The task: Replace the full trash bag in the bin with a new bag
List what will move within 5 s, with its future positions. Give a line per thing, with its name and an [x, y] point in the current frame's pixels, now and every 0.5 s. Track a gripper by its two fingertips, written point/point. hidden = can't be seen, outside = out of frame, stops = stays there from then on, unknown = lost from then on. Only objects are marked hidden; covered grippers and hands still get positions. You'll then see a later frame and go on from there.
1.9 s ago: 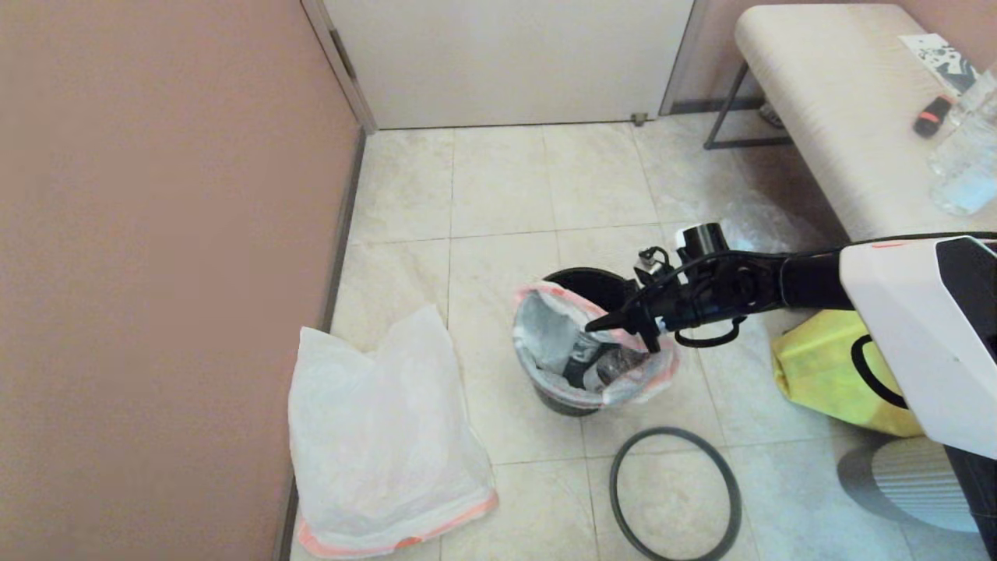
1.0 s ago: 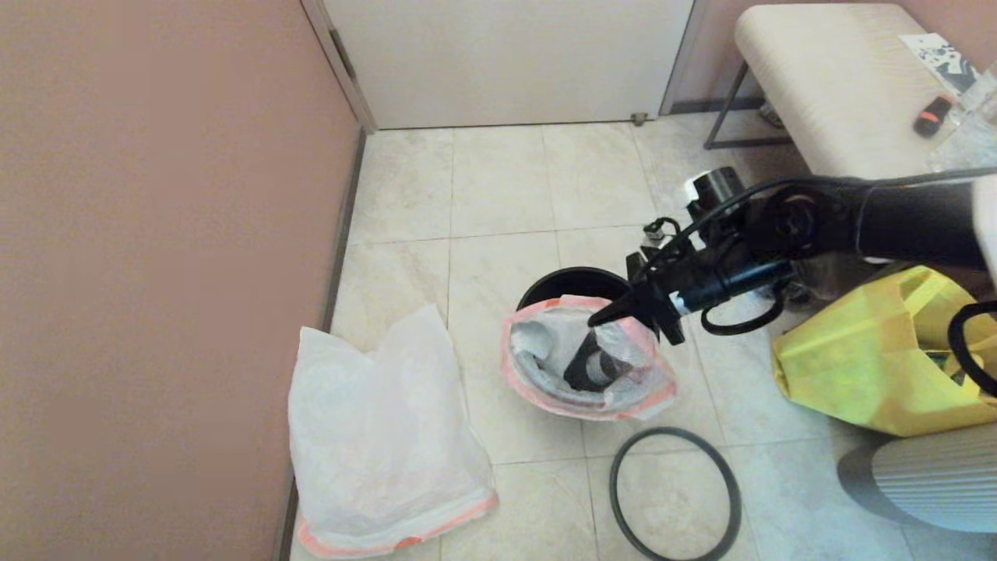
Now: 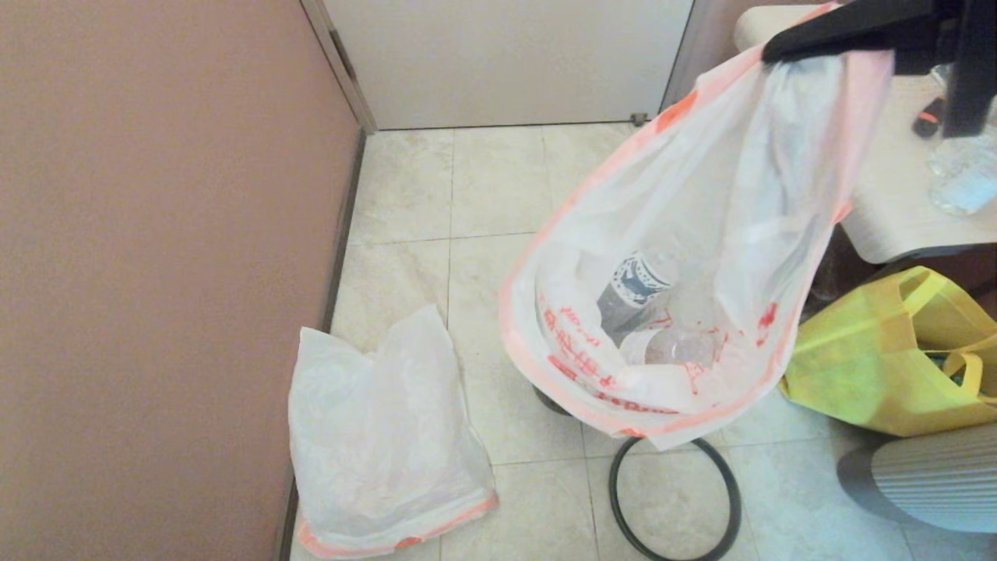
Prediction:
white trash bag filled with bottles: [693, 262] [784, 165] [766, 191] [704, 260] [712, 298] [706, 317] [685, 377] [675, 397] stops
robot's right gripper: [764, 51]/[764, 54] outside [844, 74]/[846, 75] [782, 178]/[783, 178] [761, 241]/[792, 236] [783, 307]/[852, 297] [769, 311]/[849, 322] [734, 307]/[782, 323] [718, 313]/[719, 314] [663, 263]/[664, 263] [630, 281]/[631, 281]

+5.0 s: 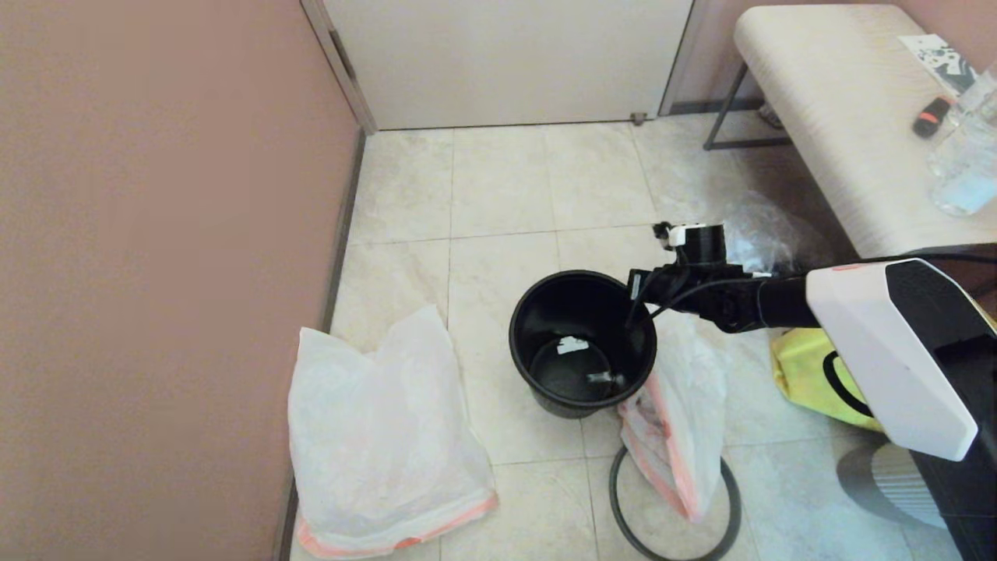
black round trash bin: [583, 343] [553, 374] [538, 401] stops
robot's right gripper: [630, 281]/[631, 281] [613, 315]/[614, 315] [621, 348]/[622, 348] [725, 336]/[726, 337] [993, 362]/[995, 362] outside outside outside stops

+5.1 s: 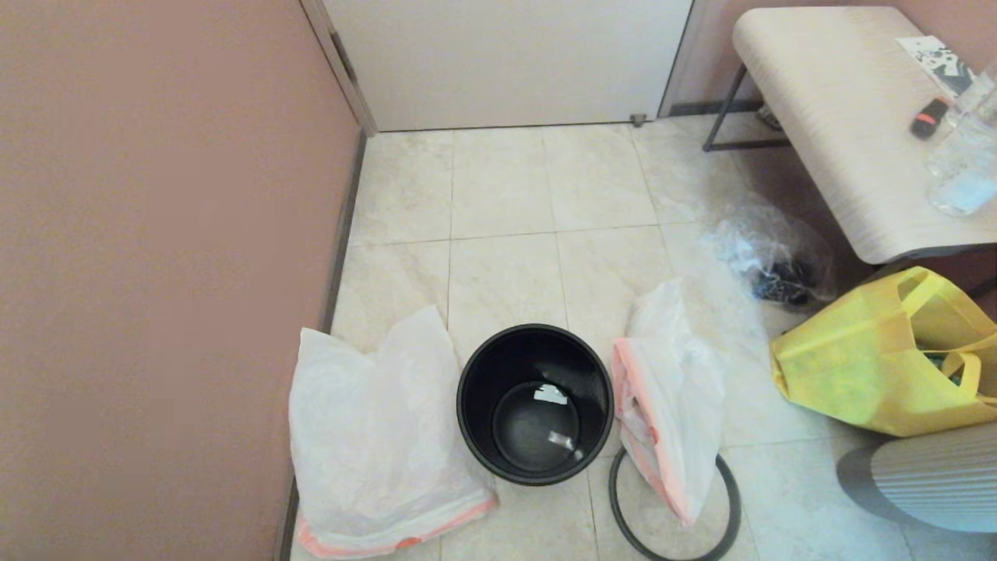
robot's left gripper: outside outside [114, 457]/[116, 457] [263, 442]/[265, 443] [358, 459]/[359, 459] [402, 448]/[403, 449] [413, 432]/[443, 441] [418, 417]/[459, 428] [415, 420]/[458, 435] [403, 420]/[444, 437] [418, 434]/[423, 437]

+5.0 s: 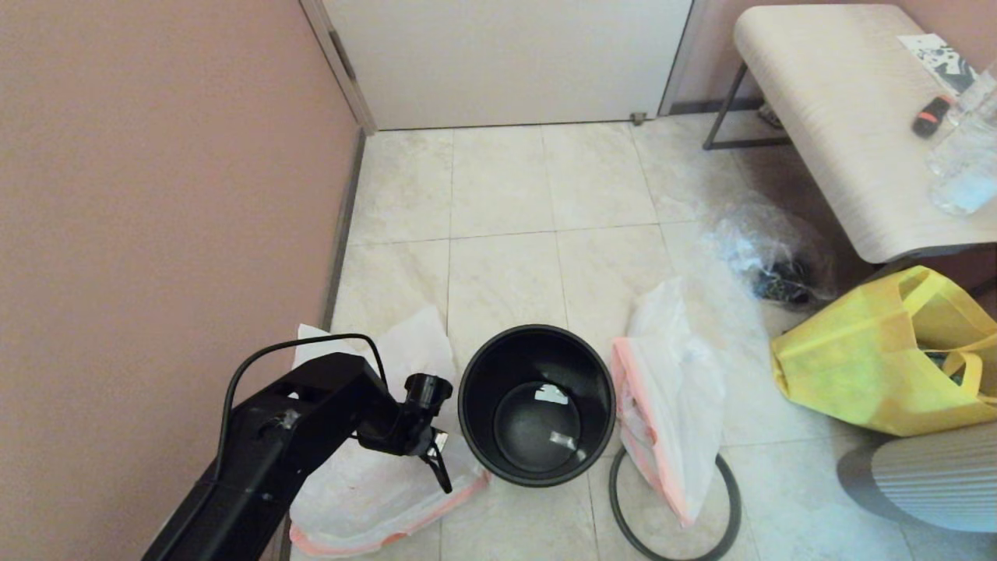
empty white trash bag: [380, 438] [374, 445] [362, 465] [345, 477] [329, 479] [320, 468] [336, 450] [357, 436] [365, 433] [371, 429] [382, 423]
robot's left gripper: [418, 434]/[423, 437] [407, 444]/[408, 445] [370, 461]/[371, 461] [335, 476]/[336, 476] [310, 477]/[312, 478] [275, 466]/[276, 467] [277, 440]/[279, 440] [299, 412]/[301, 413] [300, 411]/[302, 411] [309, 383]/[311, 383] [341, 365]/[342, 365]
robot's right gripper: outside outside outside outside outside outside outside [869, 433]/[870, 432] [665, 426]/[666, 425] [571, 455]/[572, 453] [489, 441]/[527, 412]

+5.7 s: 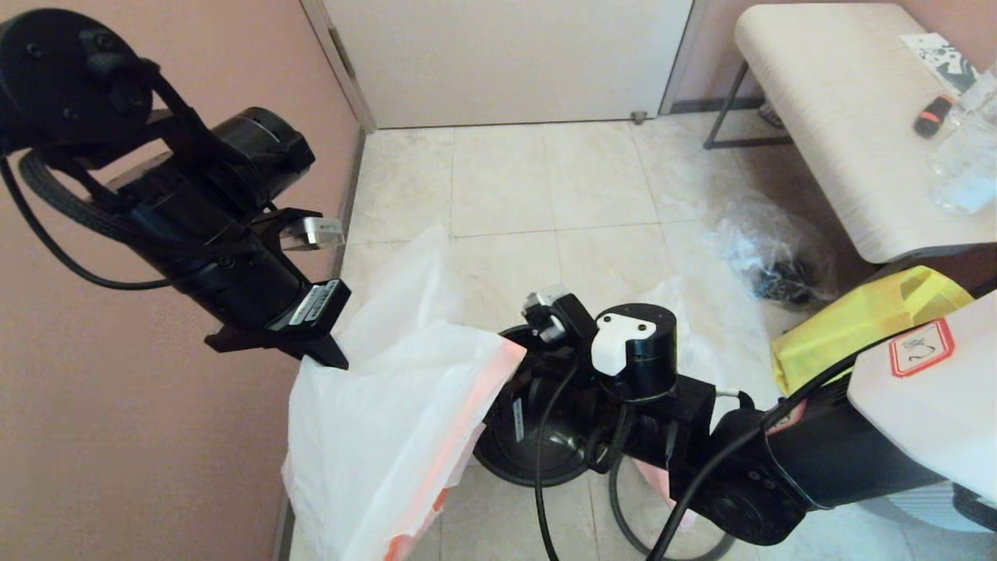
empty white trash bag: [396, 415] [383, 429] [383, 433] [390, 432] [390, 433] [386, 435] [382, 436] [381, 438] [399, 447] [442, 455] [524, 439]
robot's left gripper: [338, 371]/[339, 371] [338, 390]/[340, 390] [344, 400]/[345, 400] [346, 400]/[347, 400] [343, 408]/[344, 408] [343, 414]/[345, 414] [339, 415]/[340, 415] [338, 414]/[339, 414] [334, 417]/[348, 416] [316, 412]/[371, 398] [283, 434]/[357, 409]
robot's right gripper: [448, 383]/[508, 352] [458, 350]/[498, 332] [465, 333]/[467, 333] [466, 344]/[467, 344] [495, 371]/[496, 371] [462, 371]/[506, 356] [404, 369]/[465, 340] [430, 356]/[433, 355] [443, 366]/[444, 365] [463, 374]/[464, 374] [518, 355]/[519, 355]

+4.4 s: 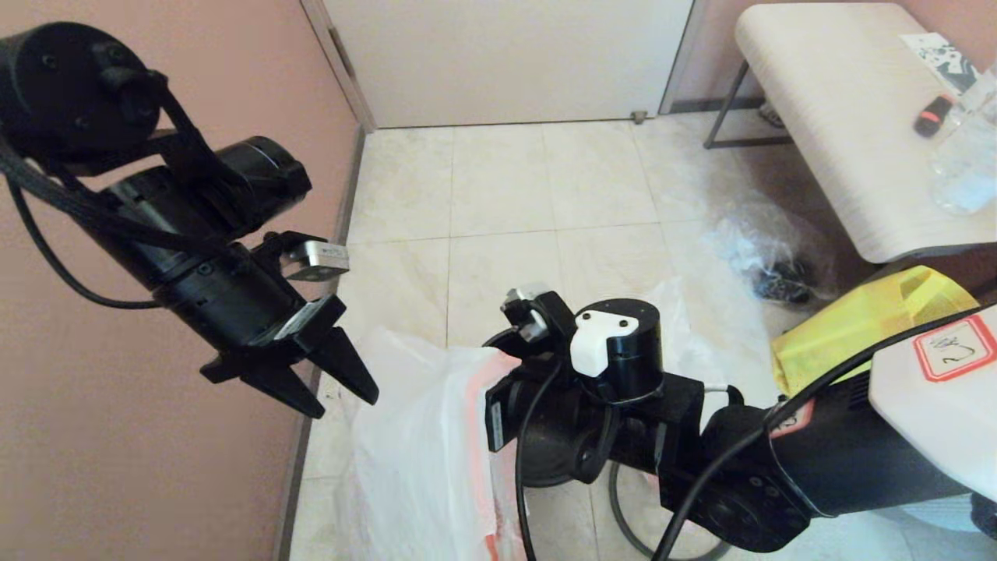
empty white trash bag: [428, 457] [506, 444] [583, 402] [637, 356] [664, 354] [674, 346] [693, 325] [696, 333] [667, 397] [661, 410] [655, 422]
robot's left gripper: [319, 412]/[370, 402] [286, 429]/[358, 405] [280, 449]/[358, 424] [269, 453]/[350, 426] [267, 448]/[348, 422] [270, 444]/[350, 418] [270, 445]/[350, 419] [326, 407]/[390, 377] [392, 339]/[430, 314] [467, 257]/[468, 256] [511, 355]/[512, 355]
robot's right gripper: [456, 375]/[458, 374] [499, 365]/[501, 364] [575, 279]/[576, 279] [639, 236]/[639, 237] [660, 239]/[660, 240] [683, 214]/[684, 215] [706, 172]/[706, 173] [667, 273]/[668, 273] [642, 381]/[643, 381] [635, 438]/[636, 437] [630, 376]/[631, 376]

